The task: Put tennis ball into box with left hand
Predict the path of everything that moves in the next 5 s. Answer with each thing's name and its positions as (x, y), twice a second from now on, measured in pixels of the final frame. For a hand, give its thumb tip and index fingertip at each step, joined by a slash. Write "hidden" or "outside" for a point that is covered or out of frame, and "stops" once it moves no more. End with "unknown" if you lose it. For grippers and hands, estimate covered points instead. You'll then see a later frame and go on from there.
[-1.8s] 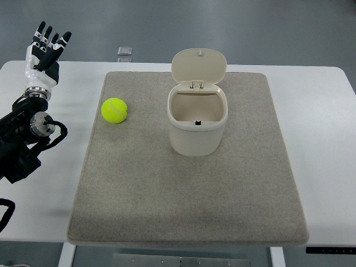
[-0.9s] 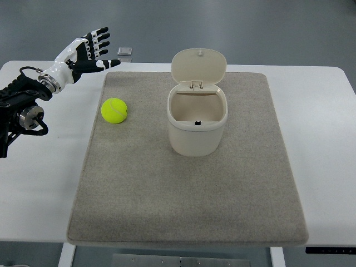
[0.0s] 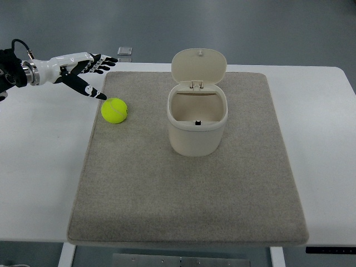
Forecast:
black and white robot hand: (106, 98)/(117, 60) (104, 110)/(121, 74) (106, 115)/(125, 80) (103, 121)/(125, 88) (108, 122)/(130, 89) (110, 123)/(133, 91) (111, 126)/(134, 94) stops

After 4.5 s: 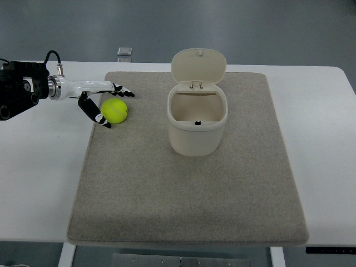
yellow tennis ball: (114, 111) (114, 111) (115, 110) (115, 109) (116, 108) (116, 105) (119, 98) (120, 92) (108, 90) (117, 89) (149, 93)
black and white robot hand: (110, 127)/(133, 96) (111, 127)/(136, 95) (113, 126)/(135, 99) (115, 125)/(134, 103) (117, 123)/(133, 107) (118, 120)/(132, 104) (125, 110)/(135, 95) (129, 101)/(137, 85) (114, 97)/(125, 80) (122, 98)/(136, 78) (153, 103)/(169, 82)

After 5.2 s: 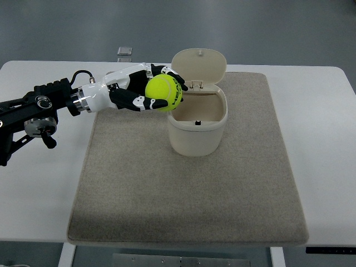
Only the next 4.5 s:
yellow tennis ball: (164, 92) (173, 84) (187, 85) (197, 86) (195, 82) hidden hidden hidden hidden hidden
black and white robot hand: (167, 103)/(184, 82) (177, 94)/(193, 71) (192, 95)/(206, 73) (203, 95)/(216, 72) (199, 85)/(208, 59) (179, 53)/(180, 37) (160, 20)/(152, 14) (140, 4)/(128, 2) (126, 19)/(113, 10) (113, 34)/(99, 18)

